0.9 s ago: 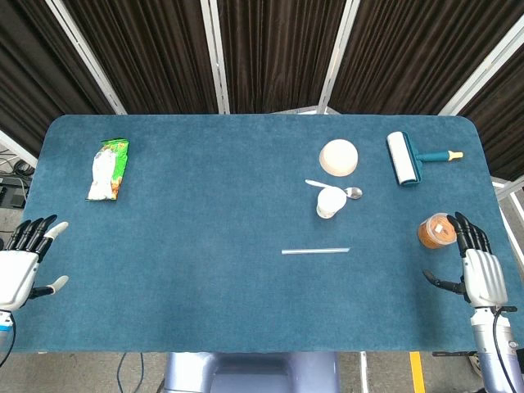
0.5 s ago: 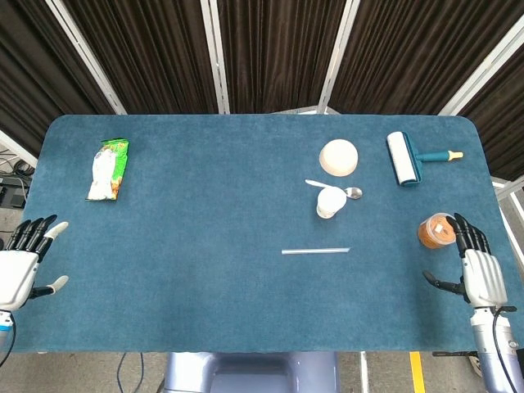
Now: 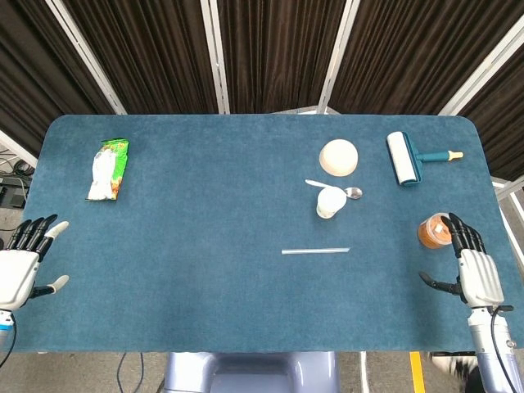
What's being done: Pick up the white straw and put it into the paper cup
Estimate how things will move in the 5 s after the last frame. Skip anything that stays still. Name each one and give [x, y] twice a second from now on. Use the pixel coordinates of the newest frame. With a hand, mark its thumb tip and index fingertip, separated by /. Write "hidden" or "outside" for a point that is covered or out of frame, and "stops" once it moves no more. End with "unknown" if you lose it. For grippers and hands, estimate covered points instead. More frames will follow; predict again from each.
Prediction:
white straw: [315, 251] [315, 251] [315, 251] [315, 251] [315, 251] [315, 251] [315, 251] [314, 253] [308, 245] [317, 201] [336, 159]
right robot hand: [419, 273]/[441, 216] [409, 256]/[423, 210] [358, 251]/[362, 224] [324, 249]/[323, 235] [319, 252]/[318, 241] [314, 254]/[313, 245] [313, 255]/[313, 247] [311, 256]/[311, 249] [305, 248]/[307, 242] [314, 205]/[318, 198] [334, 161]/[338, 157]

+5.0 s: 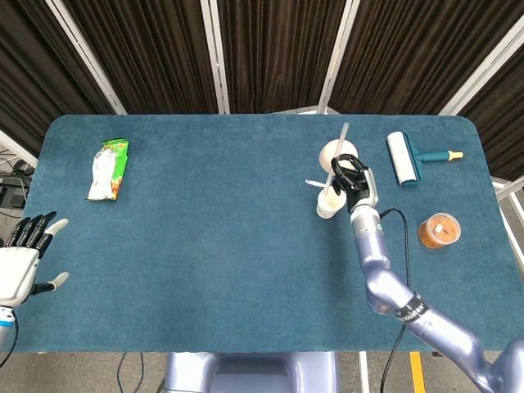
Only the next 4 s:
white straw: [336, 159] [342, 168] [346, 171] [344, 173] [346, 173] [348, 170] [340, 188] stops
right robot hand: [334, 161]/[338, 157] [340, 169]/[346, 166] [344, 172]/[349, 169] [342, 175]/[348, 172] [342, 175]/[349, 174] [344, 173]/[350, 170] [346, 173]/[352, 170] [364, 171]/[372, 167] [409, 175]/[420, 165]

